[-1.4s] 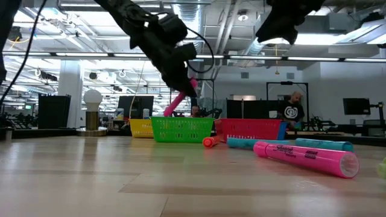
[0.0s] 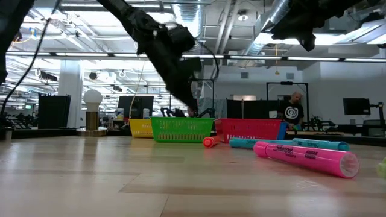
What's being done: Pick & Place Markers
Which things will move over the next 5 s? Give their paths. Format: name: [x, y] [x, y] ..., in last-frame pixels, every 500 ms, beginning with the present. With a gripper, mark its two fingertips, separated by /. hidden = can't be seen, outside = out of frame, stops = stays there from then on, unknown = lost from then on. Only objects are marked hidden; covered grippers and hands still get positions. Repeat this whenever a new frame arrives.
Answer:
orange highlighter: [213, 140] [213, 140] [213, 140] [213, 140] [213, 140] [213, 140] [211, 141] [211, 106] [203, 48] [188, 61] [184, 94]
robot's left gripper: [195, 111]/[196, 110] [213, 44]/[216, 35] [222, 93]/[232, 83] [219, 115]/[231, 108] [211, 132]/[223, 127] [204, 142]/[217, 138] [202, 155]/[210, 153] [204, 118]/[209, 115] [193, 41]/[196, 38] [176, 65]/[177, 64] [172, 103]/[173, 102]
robot's right gripper: [271, 34]/[271, 39] [271, 34]/[271, 39] [274, 31]/[274, 36] [277, 27]/[276, 32] stops

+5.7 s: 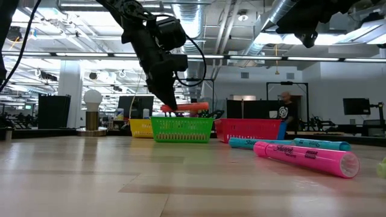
teal highlighter: [322, 145] [322, 145] [322, 145] [322, 145] [322, 145] [322, 145] [322, 145] [321, 145] [317, 145] [293, 97] [245, 32]
robot's left gripper: [174, 110]/[174, 109] [170, 126]/[171, 126] [171, 130]/[171, 130] [180, 87]/[183, 84] [176, 44]/[179, 34] [170, 59]/[173, 49] [171, 58]/[174, 48] [171, 58]/[174, 48] [171, 58]/[174, 48] [172, 56]/[175, 46] [183, 23]/[183, 10]
robot's right gripper: [277, 27]/[276, 32] [277, 27]/[276, 32] [277, 26]/[276, 32] [275, 25]/[275, 31] [276, 16]/[275, 23] [306, 59]/[308, 64] [314, 103]/[325, 108] [329, 141]/[340, 139] [328, 158]/[335, 156] [322, 116]/[325, 117] [240, 21]/[241, 26]

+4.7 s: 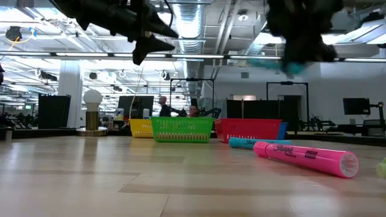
teal highlighter: [278, 66] [223, 10] [198, 7] [179, 5] [177, 4] [176, 12] [173, 34] [179, 64] [184, 94] [183, 109] [181, 118]
robot's left gripper: [175, 49]/[178, 38] [185, 8]/outside [185, 4]/outside [185, 4]/outside outside outside [185, 18]/[185, 14] [197, 64]/[198, 62] [199, 96]/[200, 95] [196, 110]/[196, 109] [195, 120]/[195, 119]
robot's right gripper: [287, 75]/[289, 78] [224, 15]/[225, 20] [195, 5]/[196, 10] outside/[173, 4] [172, 1]/[173, 6] [181, 17]/[183, 28] [237, 61]/[241, 71] [253, 26]/[254, 34] [273, 20]/[272, 28] [284, 18]/[282, 26] [284, 19]/[282, 27]

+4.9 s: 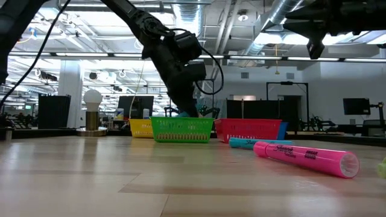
teal highlighter: [261, 145] [261, 145] [261, 145] [261, 145] [261, 145] [261, 145] [260, 144] [260, 144] [251, 114] [216, 46] [197, 16]
robot's left gripper: [195, 118]/[196, 118] [198, 115]/[198, 115] [197, 58]/[200, 53] [168, 26]/[170, 17] [148, 34]/[149, 25] [145, 44]/[146, 35] [146, 43]/[147, 34] [147, 41]/[148, 31] [148, 40]/[148, 30] [153, 22]/[151, 9] outside
robot's right gripper: [284, 19]/[282, 27] [284, 19]/[282, 27] [287, 6]/[284, 15] [284, 12]/[282, 21] [264, 35]/[266, 48] [264, 86]/[271, 97] [272, 130]/[280, 134] [278, 154]/[285, 154] [278, 140]/[280, 140] [213, 37]/[216, 42] [189, 6]/[190, 12]

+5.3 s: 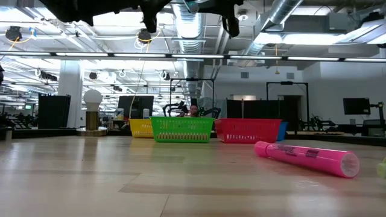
teal highlighter: [189, 3] [188, 7] [189, 4] [189, 2] [189, 2] [188, 3] [187, 7] [183, 32] [177, 64] [181, 104] [182, 115]
robot's left gripper: outside outside [184, 3]/outside outside outside outside outside [193, 22]/[193, 18] [189, 57]/[190, 55] [191, 103]/[192, 103] [195, 114]/[196, 113]
robot's right gripper: [187, 4]/[188, 10] [187, 7]/[189, 13] outside/[187, 4] [185, 1]/[186, 7] [185, 3]/[187, 8] [185, 2]/[186, 8] [198, 15]/[201, 31] [250, 53]/[250, 64] [256, 27]/[256, 34] outside/[280, 8] [286, 7]/[284, 16]

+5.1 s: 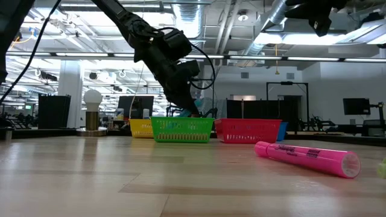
yellow highlighter: [383, 169] [383, 169] [383, 169] [383, 169] [383, 169] [383, 169] [383, 169] [383, 169] [366, 115] [350, 62] [333, 8]
robot's left gripper: [195, 114]/[195, 113] [194, 115]/[196, 113] [195, 58]/[198, 49] [175, 41]/[177, 28] [171, 39]/[173, 26] [171, 36]/[172, 22] [171, 33]/[171, 19] [171, 33]/[171, 19] [171, 32]/[171, 19] [171, 32]/[171, 19] [171, 28]/[170, 13]
robot's right gripper: [286, 7]/[284, 16] [286, 7]/[284, 16] outside outside outside outside outside outside outside outside [333, 18]/[329, 25]

